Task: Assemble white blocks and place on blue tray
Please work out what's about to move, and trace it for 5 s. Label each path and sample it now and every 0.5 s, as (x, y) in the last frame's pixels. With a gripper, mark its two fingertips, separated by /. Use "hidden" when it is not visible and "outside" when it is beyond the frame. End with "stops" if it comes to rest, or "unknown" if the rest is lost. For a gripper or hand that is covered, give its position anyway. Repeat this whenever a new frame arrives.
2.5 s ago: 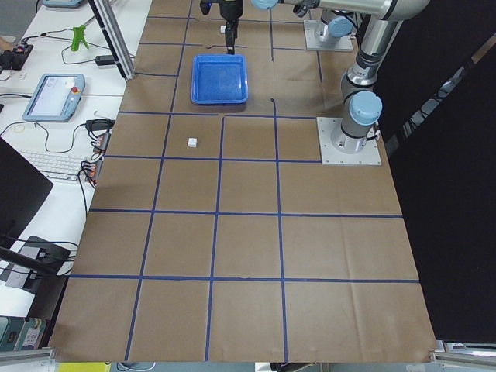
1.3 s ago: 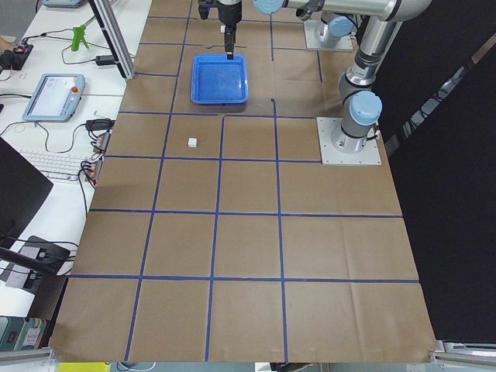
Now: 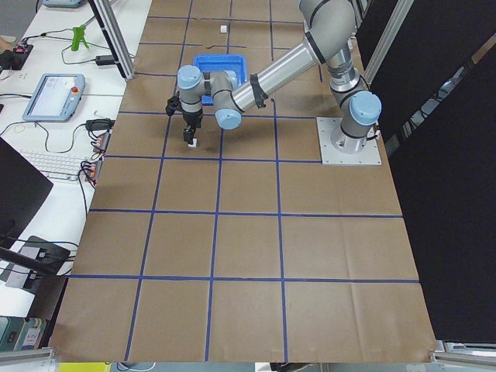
white block: (192, 143) (192, 143) (192, 143) (198, 128) (206, 107) (214, 85) (221, 81) (224, 84) stops
robot's left gripper: (191, 142)/(198, 128) (191, 145)/(198, 130) (193, 145)/(197, 134) (191, 140)/(194, 134) (195, 105)/(200, 101) (210, 81)/(217, 81) (221, 83)/(228, 83) (222, 86)/(229, 87) (216, 80)/(233, 81) (216, 61)/(236, 60) (226, 50)/(247, 45)
robot's right gripper: outside outside outside (229, 10)/(213, 10) (229, 21)/(214, 19) (232, 28)/(217, 27) (234, 29)/(219, 28) (230, 30)/(222, 29) (228, 29)/(222, 29) (225, 23)/(219, 22) (223, 28)/(216, 27)

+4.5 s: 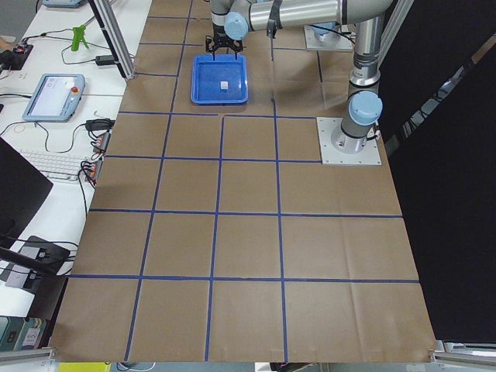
white block: hidden hidden (217, 48) (218, 59) (220, 71) (222, 75) (224, 79) stops
robot's left gripper: (216, 61)/(236, 60) (226, 50)/(247, 45) (229, 59)/(242, 46) (231, 59)/(235, 44) stops
robot's right gripper: (225, 23)/(219, 22) (223, 28)/(216, 27) (222, 43)/(215, 42) (223, 60)/(216, 59) (225, 73)/(218, 73) (227, 77)/(220, 76) (228, 80)/(222, 79) stops

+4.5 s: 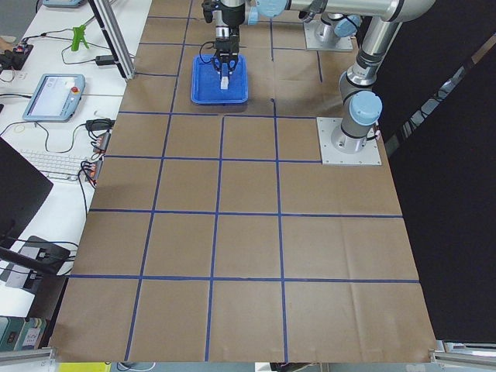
robot's right gripper: (229, 81)/(223, 80) (229, 81)/(222, 81) (229, 81)/(222, 81) (229, 81)/(222, 81) (231, 80)/(220, 80) (232, 80)/(219, 80) (232, 80)/(219, 80) (232, 77)/(217, 77) (226, 63)/(209, 60) (226, 36)/(210, 32) (227, 10)/(213, 5)

